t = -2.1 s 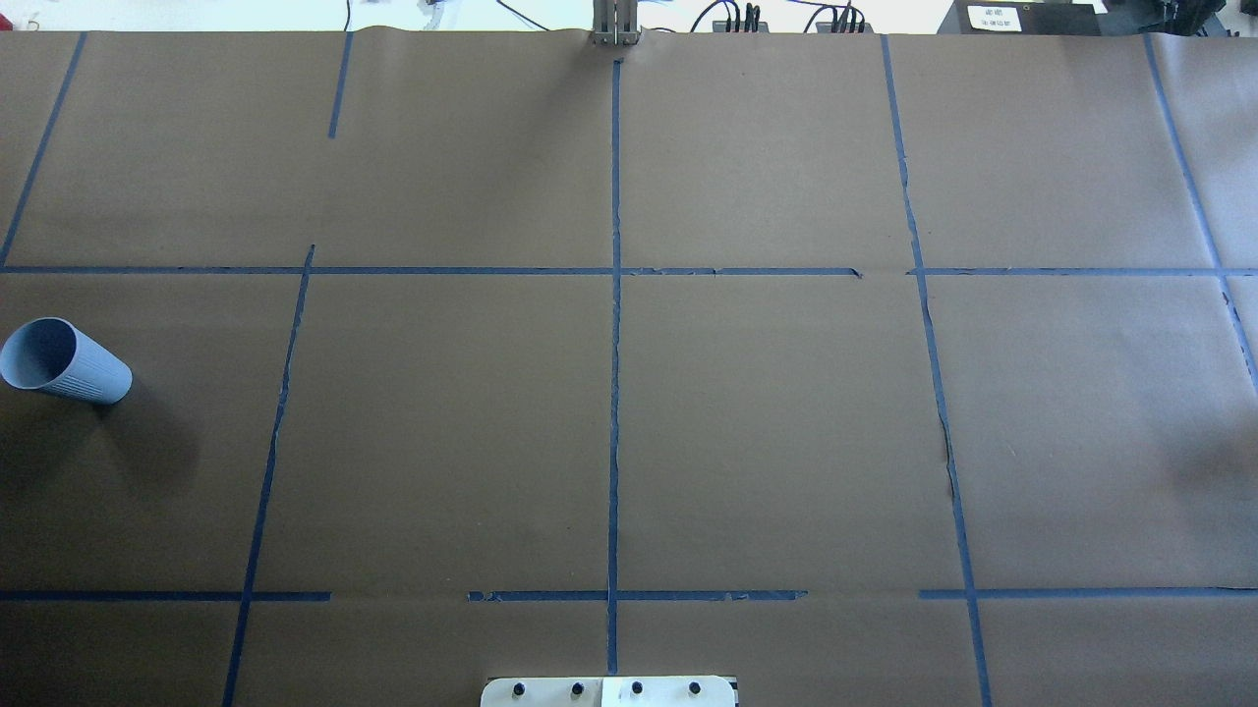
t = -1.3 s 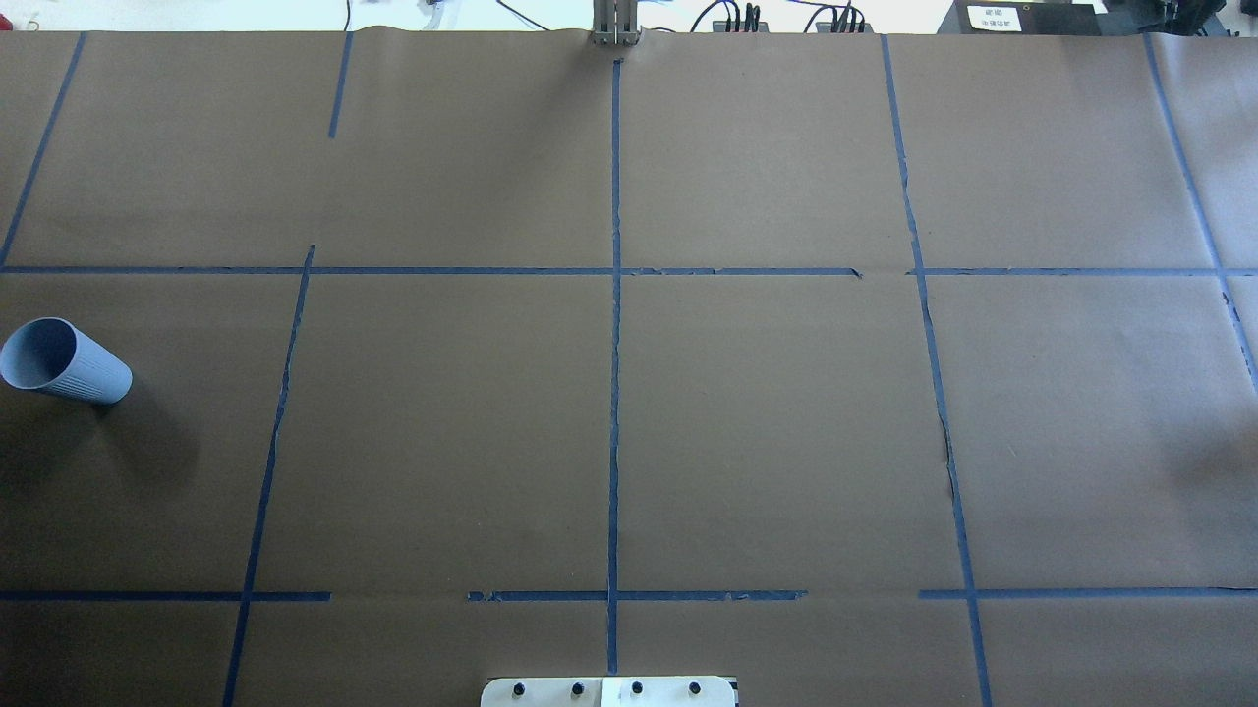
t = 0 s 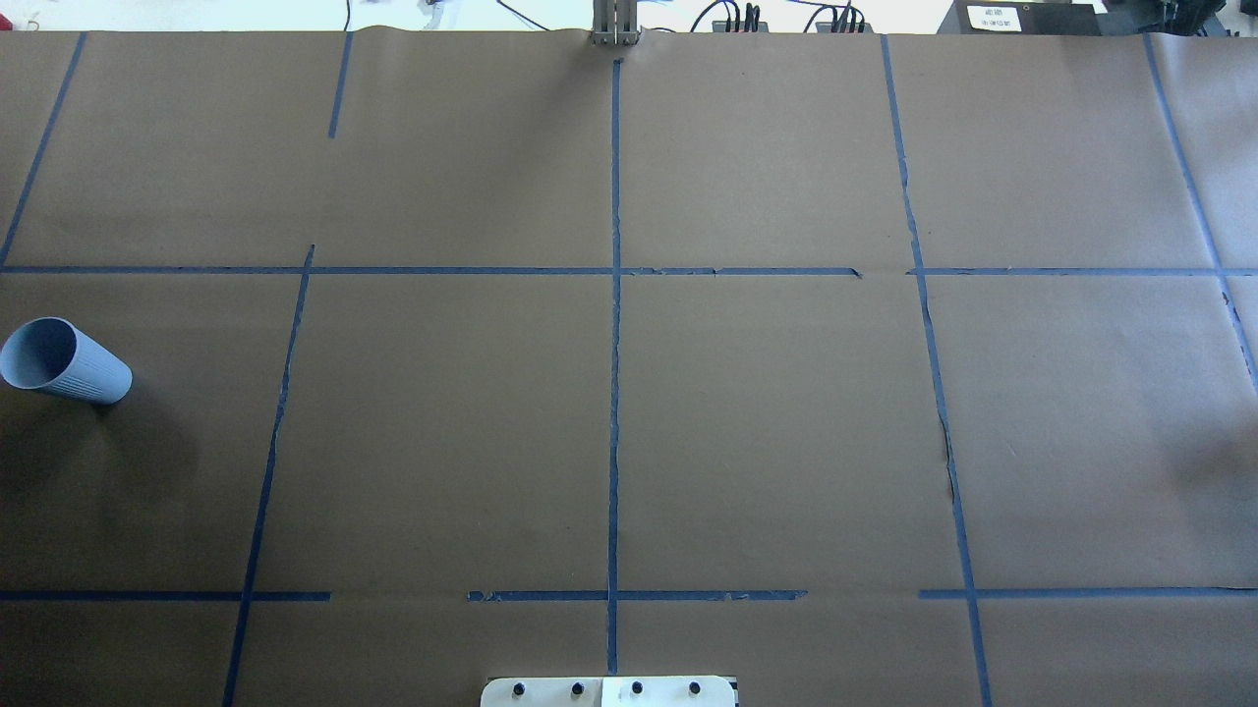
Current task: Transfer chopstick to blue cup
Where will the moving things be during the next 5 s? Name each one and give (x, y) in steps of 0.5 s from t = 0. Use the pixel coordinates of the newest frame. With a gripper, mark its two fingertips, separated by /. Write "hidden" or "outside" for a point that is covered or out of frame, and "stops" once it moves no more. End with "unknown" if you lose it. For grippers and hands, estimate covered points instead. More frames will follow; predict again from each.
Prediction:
blue cup: (65, 361) (65, 361) (69, 360) (119, 355) (351, 349) (516, 349) (604, 357) (620, 363) (614, 367) stops
robot's left gripper: outside outside/(20, 343) outside/(36, 363) (53, 343)/(63, 343) (263, 312)/(267, 311) (512, 375)/(516, 373) (585, 372)/(589, 371) (588, 376)/(591, 374) (583, 382)/(588, 380) (547, 378)/(613, 353) (489, 363)/(570, 330)

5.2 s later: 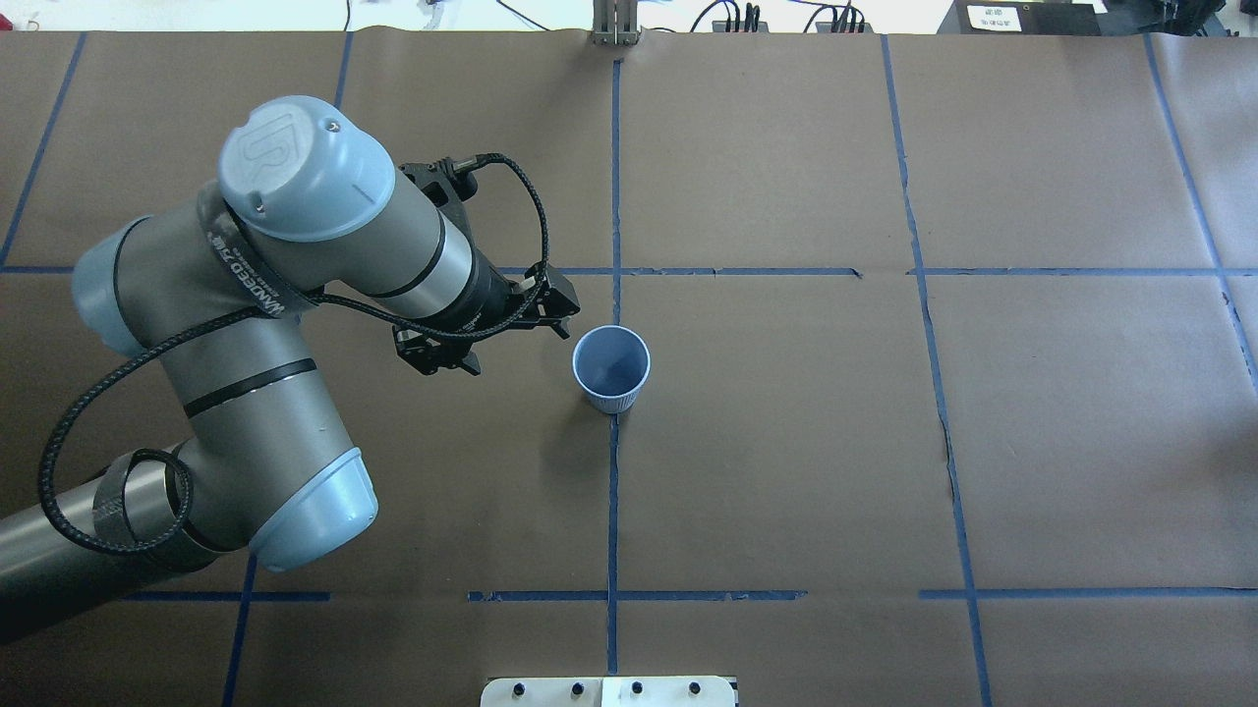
robot's right gripper: outside outside outside outside outside outside outside outside outside outside (1256, 208)/outside

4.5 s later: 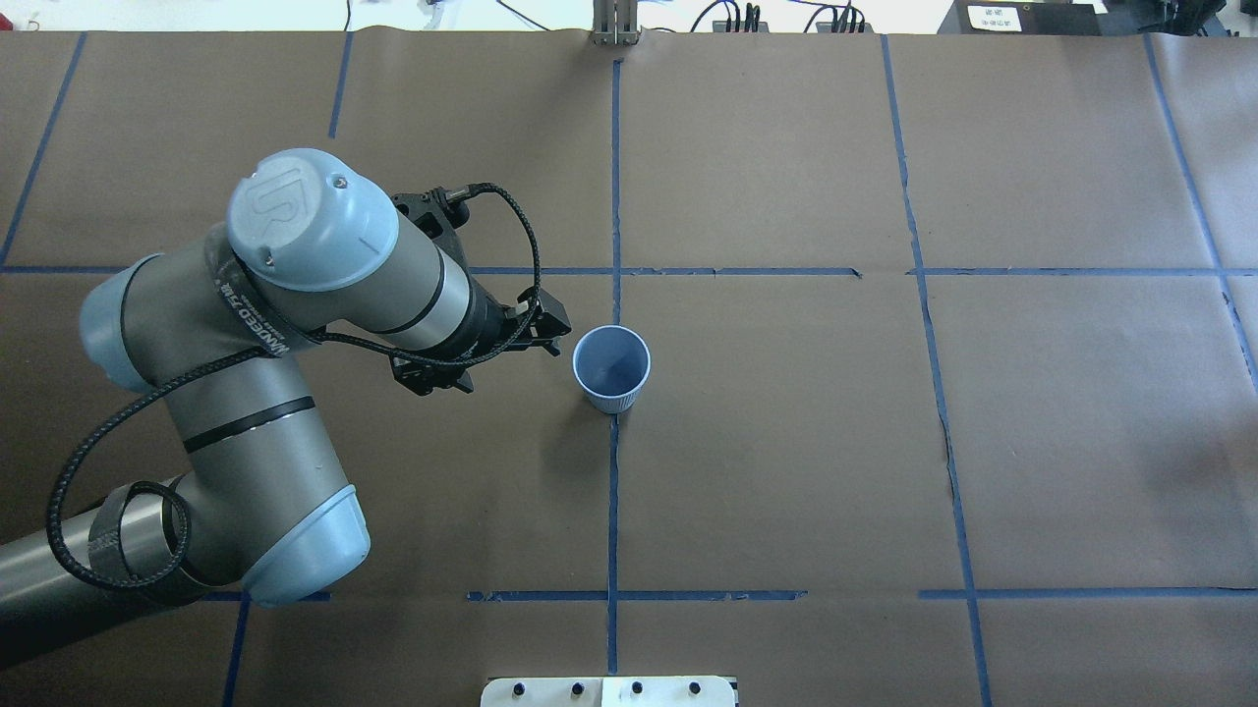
pink chopstick: hidden (1122, 206) (925, 273) (762, 306) (693, 295) (664, 312) (653, 343) (651, 367) stops
robot's left gripper: (473, 382)/(551, 349) (477, 383)/(555, 350) (444, 378)/(518, 346) (406, 361)/(479, 327) (394, 364)/(467, 328) (395, 365)/(467, 328) (397, 366)/(469, 326) (396, 366)/(468, 326) (362, 365)/(435, 331) (234, 334)/(312, 326) (8, 299)/(84, 317)
robot's right gripper: outside (1235, 204)/(1240, 208) (947, 258)/(954, 264) (801, 292)/(810, 296) (721, 253)/(729, 258) (687, 284)/(695, 289) (663, 318)/(673, 322) (647, 275)/(698, 299) (819, 159)/(890, 206) (1001, 205)/(1070, 220) (1234, 276)/outside

